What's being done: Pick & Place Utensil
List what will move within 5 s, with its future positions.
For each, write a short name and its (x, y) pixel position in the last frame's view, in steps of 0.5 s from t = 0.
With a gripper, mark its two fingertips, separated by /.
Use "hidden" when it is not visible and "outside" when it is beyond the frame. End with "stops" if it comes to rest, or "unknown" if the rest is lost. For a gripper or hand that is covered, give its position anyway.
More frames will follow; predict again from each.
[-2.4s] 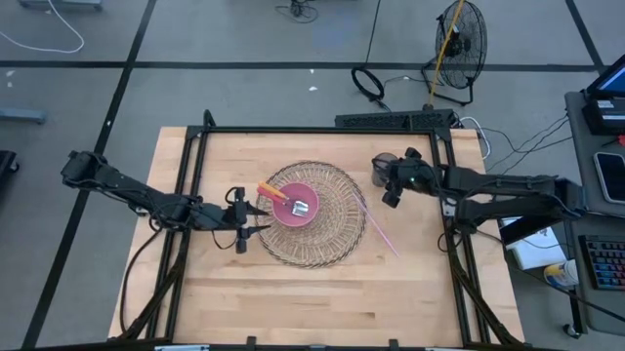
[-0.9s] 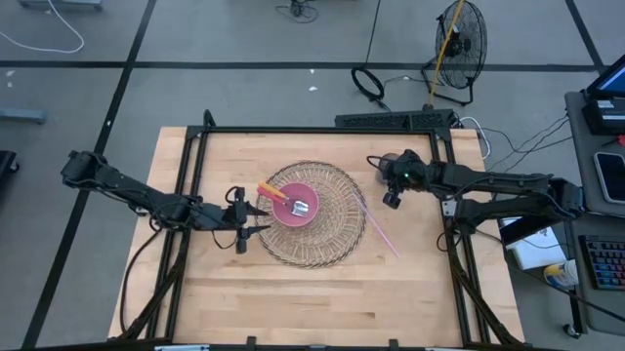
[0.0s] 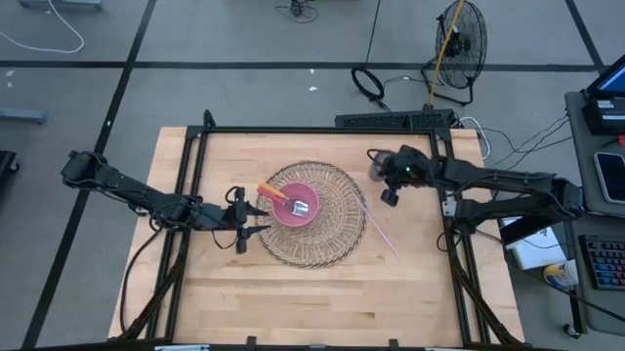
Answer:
gray translucent cup: (382, 166) (367, 167) (356, 171) (345, 175) (339, 178) (339, 179) (339, 181) stops
robot's right gripper: (379, 175)/(379, 174) (366, 175)/(366, 175) (345, 183)/(345, 183) (337, 190)/(337, 190) (337, 183)/(338, 183) (336, 186)/(336, 186) (337, 188)/(337, 188) (339, 189)/(339, 189) (337, 191)/(337, 188) (333, 192)/(333, 188) (331, 192)/(331, 187)

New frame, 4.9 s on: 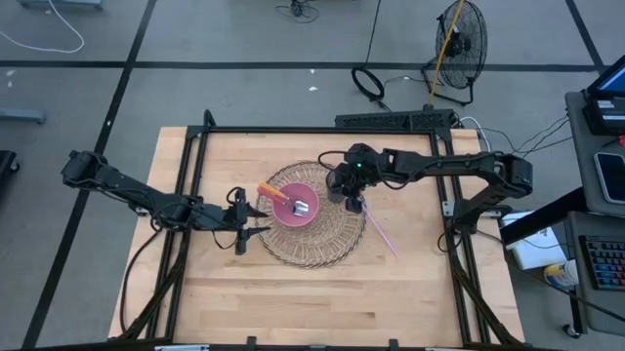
robot's right gripper: (332, 192)/(332, 188) (333, 190)/(333, 182) (359, 196)/(361, 188) (379, 207)/(383, 201) (370, 214)/(377, 205) (370, 216)/(377, 208) (369, 217)/(377, 208) (369, 219)/(376, 211) stops

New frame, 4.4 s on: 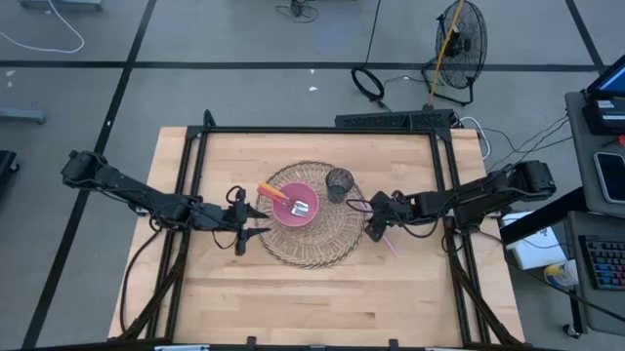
pink straw: (376, 225) (376, 225) (377, 222) (377, 219) (377, 218) (379, 217) (382, 212) (384, 207) (386, 195) (380, 175) (366, 166)
robot's right gripper: (367, 220)/(375, 211) (368, 221)/(376, 212) (370, 219)/(375, 213) (371, 217)/(374, 214) (372, 217)/(373, 215) (372, 216)/(373, 216) (373, 216)/(374, 216) (377, 208)/(377, 208) (382, 188)/(383, 187) (375, 171)/(375, 170) (362, 161)/(362, 161)

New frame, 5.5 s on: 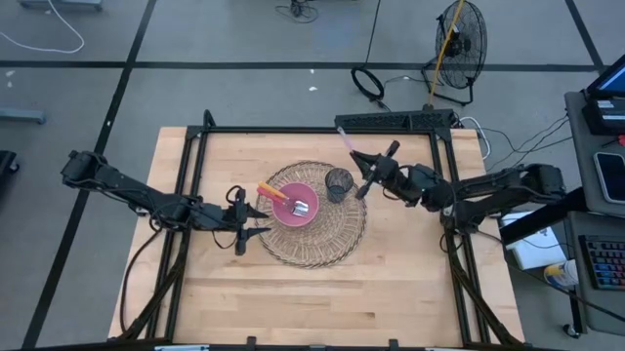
pink straw: (355, 160) (349, 158) (347, 160) (341, 164) (335, 167) (338, 169) (338, 170) (337, 171) (336, 171) (335, 172) (331, 171)
robot's right gripper: (351, 153)/(351, 152) (345, 150)/(345, 150) (343, 152)/(344, 152) (336, 160)/(336, 159) (331, 160)/(331, 160) (336, 164)/(336, 164) (335, 167)/(335, 167) (335, 172)/(335, 171) stops

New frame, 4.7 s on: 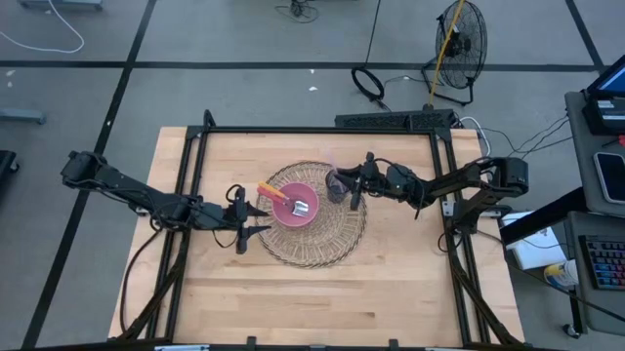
pink straw: (334, 172) (328, 171) (322, 170) stops
robot's left gripper: (270, 215)/(270, 226) (270, 215)/(270, 226) (270, 215)/(270, 226) (273, 213)/(273, 224) (273, 208)/(274, 220) (272, 200)/(274, 212) (263, 189)/(265, 201) (249, 188)/(250, 199) (250, 191)/(250, 202) (249, 200)/(249, 211) (249, 203)/(249, 215)
robot's right gripper: (334, 175)/(335, 172) (334, 175)/(336, 171) (334, 176)/(335, 171) (347, 177)/(348, 172) (356, 177)/(357, 172) (360, 179)/(362, 174) (367, 181)/(368, 176) (371, 191)/(371, 186) (374, 203)/(374, 197) (375, 206)/(375, 200) (381, 203)/(382, 197)

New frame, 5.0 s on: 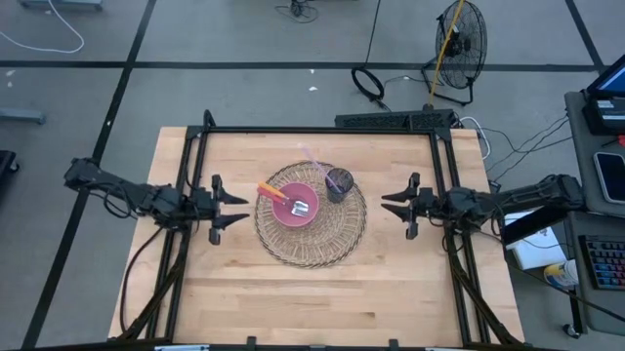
robot's right gripper: (381, 203)/(382, 197) (386, 199)/(387, 194) (394, 196)/(395, 191) (393, 195)/(395, 189) (394, 195)/(395, 189) (394, 197)/(395, 191) (395, 200)/(396, 194) (394, 201)/(395, 195) (392, 203)/(393, 197) (391, 202)/(392, 196) (390, 207)/(391, 201)

